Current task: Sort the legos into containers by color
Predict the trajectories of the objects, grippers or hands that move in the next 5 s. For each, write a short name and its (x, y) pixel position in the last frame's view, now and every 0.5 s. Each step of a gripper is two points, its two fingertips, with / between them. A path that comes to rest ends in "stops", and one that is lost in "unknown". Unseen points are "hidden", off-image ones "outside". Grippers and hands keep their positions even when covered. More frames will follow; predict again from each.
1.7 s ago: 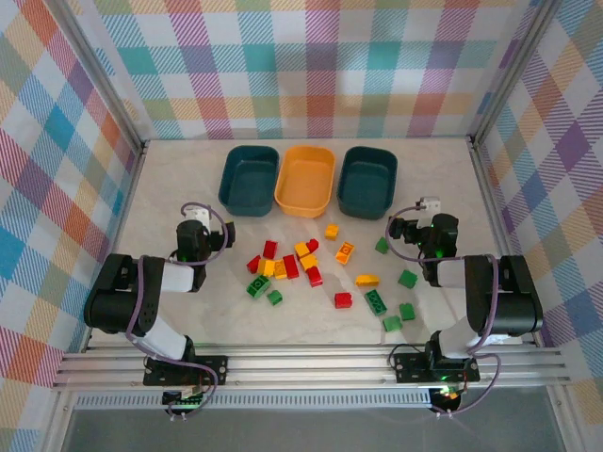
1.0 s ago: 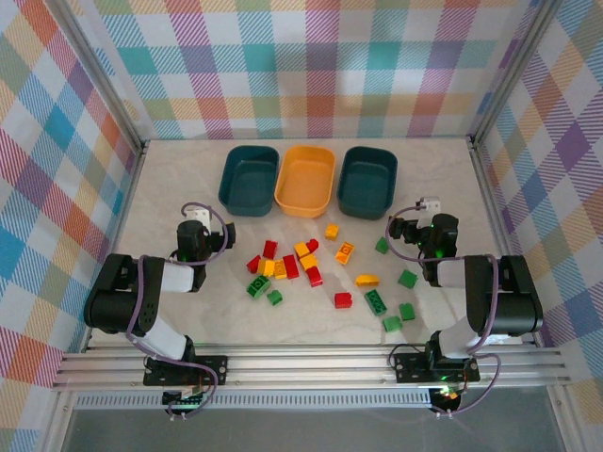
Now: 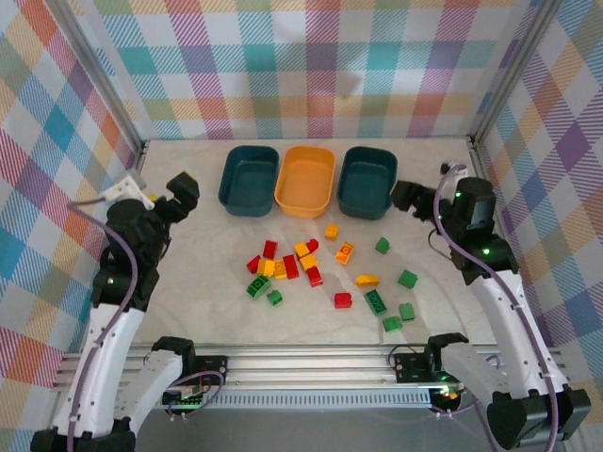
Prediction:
long green brick: (375, 302) (375, 302) (375, 302) (372, 301) hidden (355, 183) (353, 183) (351, 184) (351, 184) (351, 184) hidden
robot's left gripper: (158, 195)/(188, 176) (227, 258)/(248, 244) (245, 260)/(269, 249) (247, 257)/(271, 246) (253, 253)/(277, 241) (269, 256)/(291, 243) (265, 253)/(289, 239) (262, 255)/(287, 241) (269, 262)/(295, 250) stops
robot's right gripper: (397, 184)/(425, 191) (376, 293)/(398, 300) (372, 307)/(393, 309) (368, 302)/(377, 301) (352, 248)/(361, 247) (354, 186)/(362, 188) (358, 171)/(373, 173) (360, 252)/(381, 257) (354, 274)/(385, 278) (352, 280)/(378, 281) (355, 280)/(375, 280)

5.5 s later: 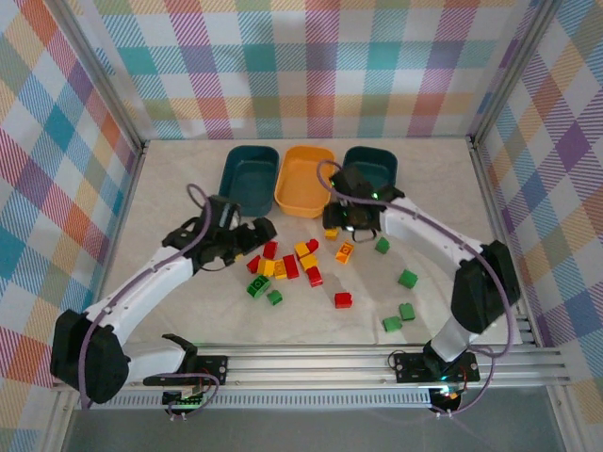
red brick: (269, 250) (269, 250) (269, 250) (269, 250) (269, 250) (269, 249) (269, 241) (250, 202) (242, 186) (245, 190) (245, 190)
robot's left gripper: (245, 250)/(271, 234) (228, 267)/(251, 247) (231, 272)/(256, 255) (237, 259)/(260, 248) (252, 248)/(275, 246) (258, 248)/(276, 248) (265, 244)/(274, 244) (237, 174)/(246, 171) (236, 185)/(248, 181) (233, 188)/(251, 179) (245, 252)/(265, 238)
robot's right gripper: (331, 220)/(351, 220) (295, 183)/(313, 181) (292, 180)/(313, 177) (305, 189)/(328, 185) (337, 239)/(361, 237) (342, 237)/(366, 237) (350, 242)/(375, 242) (361, 241)/(385, 242) (374, 238)/(400, 242) (373, 244)/(398, 247) (375, 246)/(396, 247)

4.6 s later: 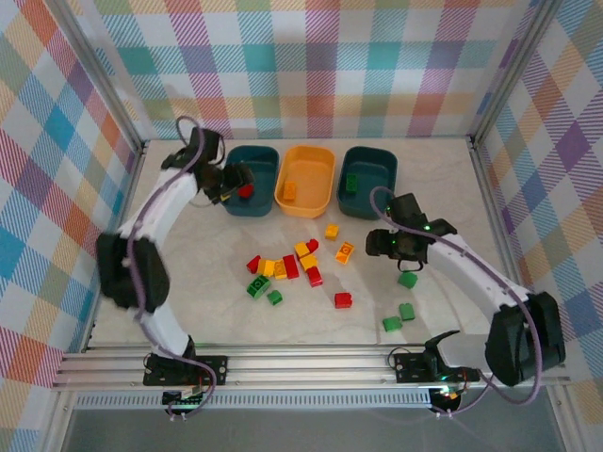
small green brick: hidden (383, 245) (387, 243) (391, 242) hidden hidden (363, 187) (363, 187) (363, 187) (363, 187) hidden
robot's left gripper: (231, 194)/(250, 183) (244, 248)/(264, 234) (246, 245)/(267, 231) (250, 248)/(270, 234) (225, 268)/(247, 251) (221, 269)/(243, 252) (225, 268)/(246, 250) (263, 258)/(286, 248) (256, 258)/(281, 248) (240, 253)/(262, 237) (231, 267)/(252, 249)
robot's right gripper: (373, 246)/(397, 249) (378, 244)/(398, 245) (388, 238)/(402, 241) (387, 240)/(396, 242) (370, 183)/(379, 185) (360, 175)/(374, 177) (353, 204)/(375, 206) (332, 252)/(356, 257) (342, 253)/(351, 255) (332, 221)/(342, 222) (299, 190)/(308, 189)

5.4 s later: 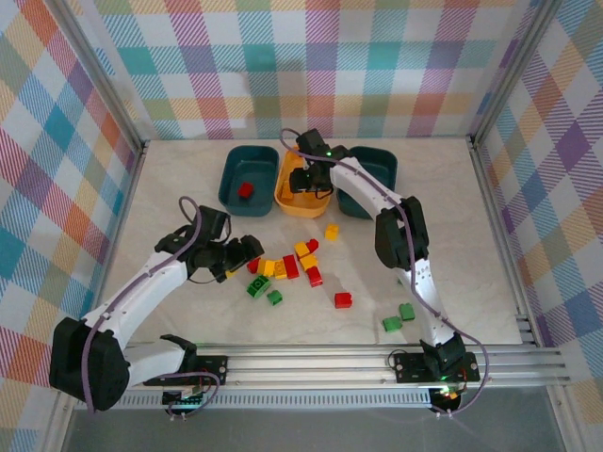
red brick: (343, 300) hidden hidden hidden hidden hidden hidden (245, 162) (248, 178) (266, 172) (266, 172)
robot's left gripper: (238, 269)/(260, 254) (293, 268)/(316, 274) (337, 294)/(351, 317) (339, 290)/(349, 313) (341, 287)/(348, 308) (343, 296)/(347, 305) (327, 263)/(333, 272) (242, 150)/(252, 150) (244, 175)/(255, 173) (243, 182)/(258, 179) (238, 218)/(255, 208)
robot's right gripper: (296, 188)/(312, 186) (348, 188)/(368, 191) (398, 228)/(421, 239) (399, 231)/(422, 242) (398, 232)/(420, 243) (398, 231)/(419, 242) (398, 230)/(420, 240) (396, 234)/(417, 244) (395, 240)/(418, 252) (394, 248)/(419, 263) (392, 267)/(414, 283)

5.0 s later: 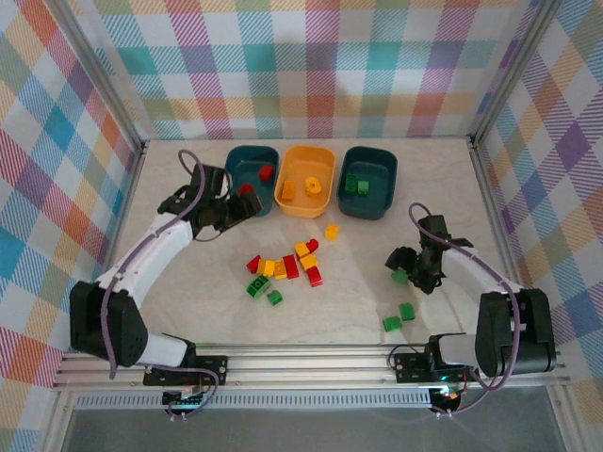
small green brick: (400, 275) hidden hidden hidden (361, 189) hidden hidden hidden hidden hidden hidden
small yellow brick: (332, 231) (332, 231) (332, 231) (332, 231) (332, 231) (332, 231) (332, 231) (334, 231) (331, 218) (311, 205) (299, 198)
robot's left gripper: (238, 217)/(255, 207) (233, 229)/(252, 219) (233, 248)/(251, 237) (238, 258)/(256, 249) (240, 273)/(260, 264) (254, 267)/(274, 260) (221, 265)/(249, 251) (212, 272)/(241, 258) (227, 272)/(252, 260) (231, 273)/(253, 265) (234, 274)/(251, 270)
robot's right gripper: (392, 267)/(414, 283) (390, 271)/(408, 282) (386, 263)/(397, 268) (361, 180)/(372, 183) (354, 173)/(376, 178) (343, 218)/(365, 221) (325, 230)/(347, 236) (328, 228)/(338, 230) (324, 201)/(333, 203) (299, 179)/(308, 179) (296, 183)/(316, 183)

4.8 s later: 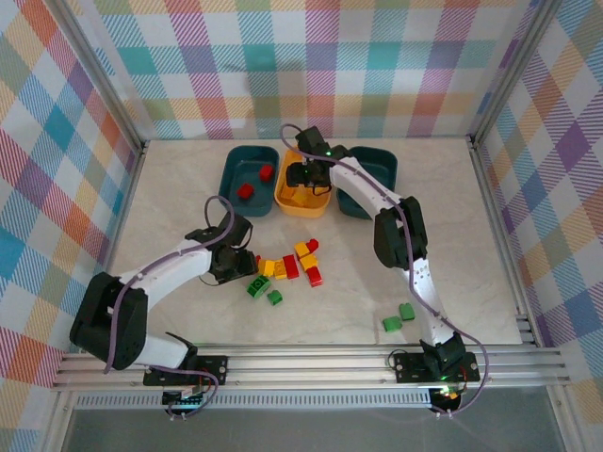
small red brick: (254, 265) hidden hidden hidden hidden (264, 250) hidden hidden hidden hidden (249, 182)
yellow brick: (266, 267) (273, 267) (283, 260) (284, 258) (283, 257) (282, 257) (280, 266) stops
yellow brick: (280, 269) (285, 269) (295, 264) stops
long red brick: (291, 266) (296, 266) (307, 263) stops
small yellow brick: (301, 250) (303, 249) (312, 246) stops
small yellow brick: (308, 262) (310, 262) (320, 261) stops
robot's left gripper: (233, 275)/(250, 270) (243, 269)/(259, 266) (255, 260)/(273, 258) (253, 251)/(271, 250) (261, 235)/(280, 237) (260, 241)/(279, 244) (254, 252)/(271, 252) (258, 253)/(271, 251) (259, 252)/(271, 251) (256, 208)/(268, 206) (243, 182)/(255, 178)
robot's right gripper: (294, 180)/(313, 179) (308, 186)/(331, 185) (328, 218)/(351, 219) (331, 216)/(354, 217) (332, 219)/(356, 220) (334, 220)/(359, 221) (335, 220)/(360, 221) (335, 221)/(360, 222) (335, 221)/(360, 222) (337, 221)/(362, 222) (341, 228)/(368, 229)

